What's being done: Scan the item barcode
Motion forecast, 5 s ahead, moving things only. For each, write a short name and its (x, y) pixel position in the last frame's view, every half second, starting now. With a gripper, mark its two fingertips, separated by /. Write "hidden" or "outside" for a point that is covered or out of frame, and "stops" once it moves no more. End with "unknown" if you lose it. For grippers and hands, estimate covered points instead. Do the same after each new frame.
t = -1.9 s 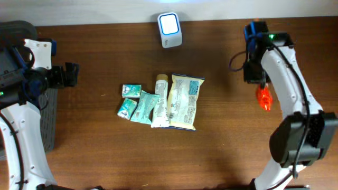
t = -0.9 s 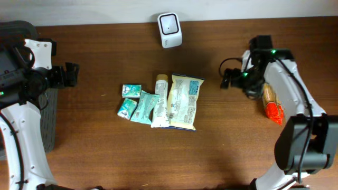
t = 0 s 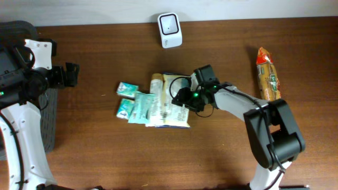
cream snack bag: (175, 101) (189, 86) (196, 66) (191, 42) (193, 42) (196, 42) (220, 64) (251, 93) stops
white tube with gold cap: (155, 101) (151, 100) (151, 100) (151, 100) (151, 100) (151, 100) (151, 100) (152, 100) (160, 99) (167, 98) (173, 94)
mint green wipes pack: (142, 108) (136, 108) stops
small teal tissue pack: (125, 109) (120, 109) stops
right gripper: (174, 102)/(178, 93) (191, 92)/(193, 88) (196, 77)/(197, 73) (190, 54)/(191, 46) (191, 55)/(191, 47) (191, 56)/(191, 48) (219, 69)/(220, 57) (248, 88)/(251, 71) (210, 95)/(214, 84) (173, 103)/(177, 96) (172, 104)/(175, 99)

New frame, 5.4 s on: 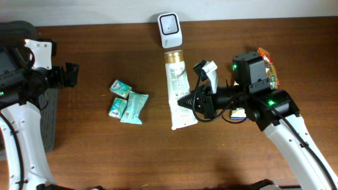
white tube with gold cap: (179, 90) (180, 39) (182, 23) (193, 40) (207, 62) (230, 98) stops
mint green wipes pack: (134, 108) (134, 108) (134, 108) (134, 108) (134, 108) (134, 108) (134, 108) (138, 105) (156, 93) (161, 96) (157, 108)
right gripper: (178, 103)/(179, 100) (178, 51)/(183, 47) (183, 31)/(188, 28) (193, 45)/(196, 40) (205, 64)/(204, 56) (232, 103)/(234, 85) (177, 101)/(178, 85) (137, 97)/(138, 84) (159, 85)/(161, 79) (164, 89)/(166, 85) (158, 102)/(161, 98)

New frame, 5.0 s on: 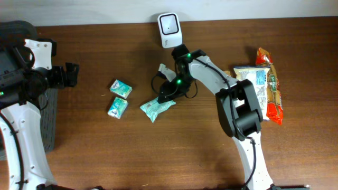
mint green wipes pack: (157, 108) (173, 86) (187, 75) (185, 76) (178, 48) (171, 19) (173, 30) (205, 77) (244, 99) stops
right gripper: (158, 102)/(161, 98) (179, 79)/(180, 75) (194, 70)/(195, 66) (191, 72)/(193, 69) (179, 45)/(182, 42) (167, 17)/(172, 15) (170, 29)/(174, 25) (208, 77)/(207, 70) (234, 89)/(236, 82) (179, 80)/(180, 66) (123, 106)/(127, 92)

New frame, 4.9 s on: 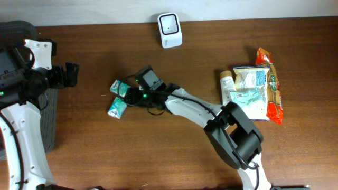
small teal tissue pack: (118, 108) (117, 108) (120, 109) (141, 111) (163, 109) (157, 107) (154, 101) (154, 93) (154, 93) hidden hidden
right gripper: (125, 103)/(128, 90) (117, 114)/(120, 99) (121, 118)/(123, 103) (144, 114)/(144, 105) (164, 105)/(169, 106) (161, 107)/(164, 104) (159, 103)/(160, 99) (159, 97)/(159, 93) (162, 75)/(163, 72) (168, 22)/(174, 20) (172, 23)/(178, 21)

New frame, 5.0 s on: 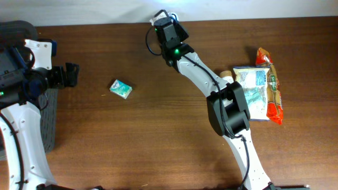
small teal tissue pack: hidden (204, 78) (237, 80) (243, 82) stops
small teal tissue pack: (121, 89) (121, 89) (121, 89) (121, 89) (121, 89) (129, 100) (140, 113) (146, 118) (146, 111) (145, 103) (144, 100)
right gripper: (172, 23)/(178, 21) (195, 70)/(201, 67) (232, 79)/(236, 73) (216, 61)/(219, 46) (140, 88)/(137, 75) (131, 98)/(126, 86) (142, 101)/(136, 90) (148, 102)/(142, 92) (147, 103)/(144, 91) (146, 103)/(145, 90) (146, 103)/(147, 92)

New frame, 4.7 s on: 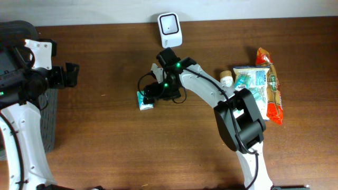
small teal tissue pack: (145, 100) (143, 101) (148, 89) (161, 66) hidden hidden hidden hidden (257, 86) (258, 87) hidden
right gripper: (145, 103)/(146, 90) (146, 103)/(147, 94) (153, 93)/(154, 88) (166, 70)/(167, 67) (168, 53)/(171, 51) (170, 37)/(175, 34) (179, 28)/(185, 26) (213, 54)/(217, 50) (247, 79)/(250, 73) (246, 73)/(249, 54) (226, 126)/(217, 102)

